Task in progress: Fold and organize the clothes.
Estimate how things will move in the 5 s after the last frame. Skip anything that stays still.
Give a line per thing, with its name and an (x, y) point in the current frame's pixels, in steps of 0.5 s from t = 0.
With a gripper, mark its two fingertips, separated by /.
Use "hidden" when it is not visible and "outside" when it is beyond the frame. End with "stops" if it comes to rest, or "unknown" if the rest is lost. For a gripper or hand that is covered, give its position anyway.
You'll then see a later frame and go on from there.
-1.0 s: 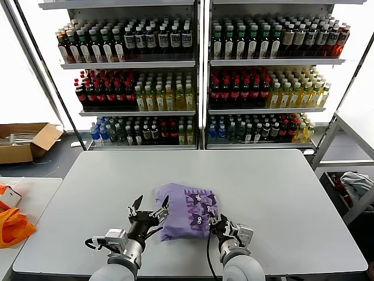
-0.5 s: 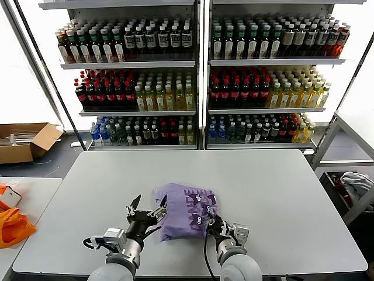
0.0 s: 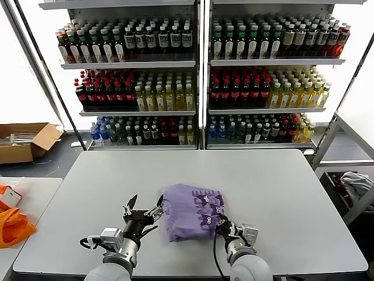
folded purple printed shirt: (193, 212) (226, 208) stops
robot's left gripper: (139, 195)/(163, 195) (142, 195)/(166, 195) (145, 196)/(169, 196) (142, 195)/(166, 196) (135, 193)/(161, 194) (137, 196)/(162, 197) (136, 198)/(162, 199) (135, 200)/(160, 201) (135, 200)/(160, 201) (133, 197)/(159, 198) (122, 186)/(149, 185)
robot's right gripper: (220, 217)/(218, 216) (256, 215)/(254, 214) (270, 204)/(255, 203) (276, 189)/(251, 190) (253, 197)/(229, 201) (239, 214)/(216, 218) (234, 213)/(212, 216) (233, 187)/(210, 189) (231, 193)/(210, 193) (234, 183)/(212, 183) (267, 181)/(243, 183)

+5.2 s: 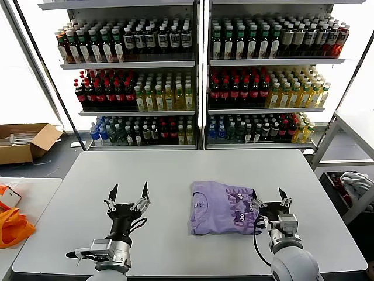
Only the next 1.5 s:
robot's left gripper: (119, 184)/(147, 183) (117, 184)/(145, 182) (114, 182)/(142, 180) (108, 180)/(136, 178)
robot's right gripper: (278, 189)/(253, 190) (284, 196)/(258, 195) (289, 195)/(262, 194) (308, 194)/(280, 193)

